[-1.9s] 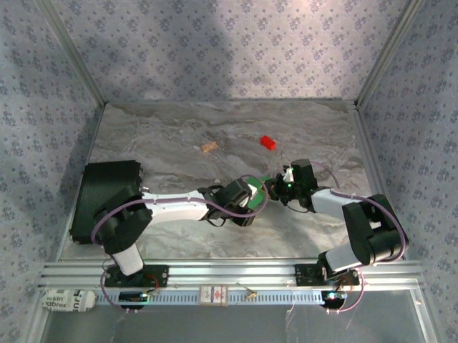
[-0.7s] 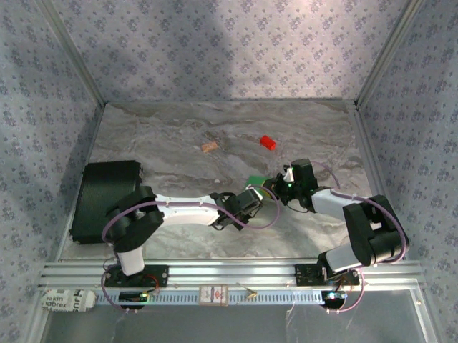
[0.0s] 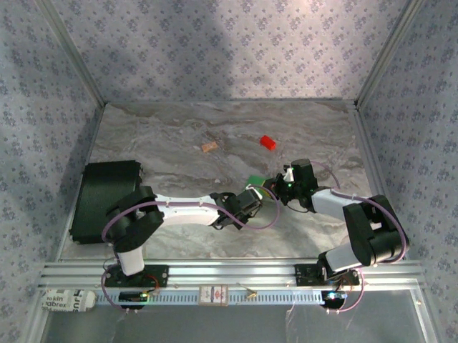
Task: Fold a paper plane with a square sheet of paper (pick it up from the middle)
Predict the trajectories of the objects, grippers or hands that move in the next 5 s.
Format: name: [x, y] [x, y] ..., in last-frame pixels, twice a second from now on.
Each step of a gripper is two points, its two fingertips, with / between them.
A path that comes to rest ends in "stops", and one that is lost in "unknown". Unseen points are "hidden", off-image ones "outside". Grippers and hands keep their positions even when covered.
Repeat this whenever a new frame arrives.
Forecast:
robot's left gripper: [239, 209]/[242, 212] [241, 211]/[241, 211] [247, 212]/[247, 212] [251, 217]/[251, 217] [253, 218]/[253, 218] [255, 215]/[255, 215] stops
robot's right gripper: [261, 188]/[261, 188] [261, 187]/[262, 189] [270, 187]/[277, 193] [271, 189]/[278, 196] [270, 195]/[277, 200] [264, 197]/[269, 200] [259, 199]/[262, 201] [256, 197]/[257, 198] stops

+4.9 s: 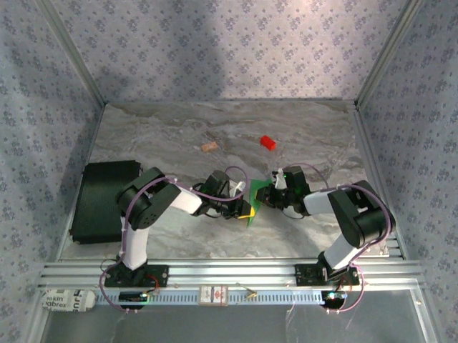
robot's left gripper: [253, 214]/[253, 214] [252, 215]/[253, 214] [251, 217]/[252, 216] [250, 220]/[251, 220] [249, 222]/[250, 222] [248, 223]/[249, 223] [247, 224]/[247, 224] [246, 226]/[246, 226] [241, 229]/[242, 229] [246, 220]/[246, 220] [239, 218]/[239, 218]

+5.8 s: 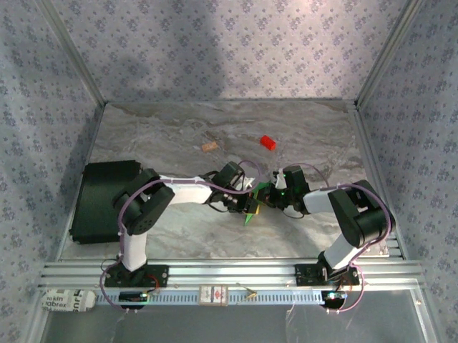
green folded paper: [257, 198] [255, 199] [251, 202] stops
robot's left gripper: [257, 213]/[258, 213] [253, 218]/[253, 218] [247, 223]/[247, 223] [246, 225]/[246, 225] [246, 225]/[246, 225] [246, 224]/[246, 224] [245, 225]/[245, 225] [239, 229]/[240, 229] [233, 230]/[233, 230] [247, 224]/[248, 223] [240, 232]/[240, 232]
robot's right gripper: [256, 197]/[257, 198] [257, 197]/[257, 198] [257, 197]/[257, 198] [260, 195]/[262, 196] [251, 203]/[253, 203] [247, 206]/[248, 207] [251, 206]/[252, 207] stops

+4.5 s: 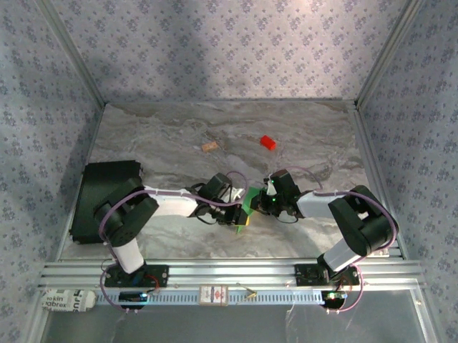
robot's left gripper: [247, 224]/[248, 223] [239, 232]/[240, 232] [239, 223]/[239, 223] [249, 207]/[249, 207] [245, 214]/[245, 214] [249, 216]/[249, 216] stops
robot's right gripper: [251, 207]/[252, 207] [251, 206]/[252, 207] [251, 206]/[252, 207] [251, 206]/[252, 206] [251, 206]/[252, 206] [251, 206]/[253, 206] [259, 199]/[261, 200] [251, 197]/[252, 198] [256, 195]/[258, 196] [267, 189]/[269, 190] [274, 182]/[275, 184]

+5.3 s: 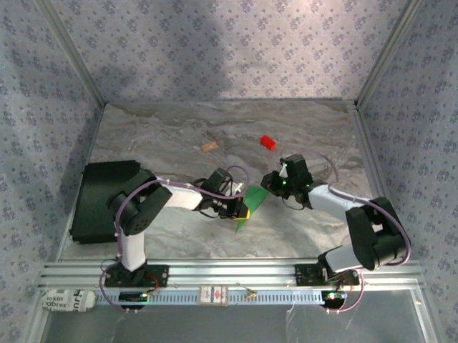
robot's left gripper: [248, 218]/[248, 218] [248, 217]/[248, 217] [244, 221]/[244, 221] [243, 222]/[243, 222] [243, 222]/[243, 222] [243, 222]/[243, 222] [237, 222]/[237, 222] [231, 214]/[233, 213] [239, 213]/[244, 212] [244, 215]/[249, 213] [246, 216]/[251, 215]
robot's right gripper: [262, 183]/[263, 184] [257, 199]/[258, 199] [257, 199]/[258, 199] [256, 194]/[257, 195] [246, 211]/[247, 212] [255, 203]/[256, 204] [256, 202]/[257, 203] [251, 207]/[253, 207] [267, 208]/[270, 209] [263, 211]/[266, 213] [259, 217]/[262, 218]

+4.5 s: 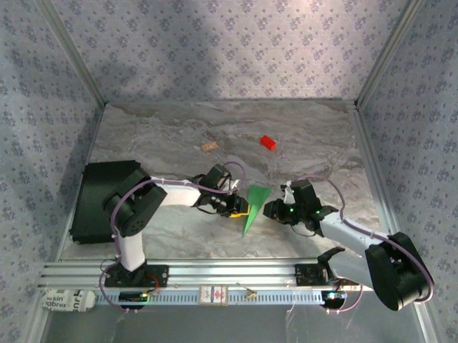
green folded paper: [254, 204] [254, 204] [241, 196] [227, 187] [222, 190] [221, 194] [221, 197] [221, 197] [226, 195] [231, 192] [232, 191]
robot's left gripper: [244, 215]/[249, 213] [246, 217]/[251, 215] [251, 215]/[251, 215] [225, 200]/[225, 200] [217, 202]/[217, 202] [216, 205]/[217, 205] [215, 207]/[218, 207] [215, 208]/[218, 208] [218, 207]/[222, 207] [221, 205]/[230, 205] [222, 205]/[232, 204]
robot's right gripper: [262, 212]/[266, 213] [259, 217]/[262, 218] [259, 216]/[261, 218] [261, 208]/[264, 209] [258, 205]/[262, 206] [258, 203]/[261, 204] [258, 204]/[261, 205] [258, 205]/[261, 206] [260, 205]/[264, 206] [267, 200]/[271, 202] [270, 200]/[273, 201]

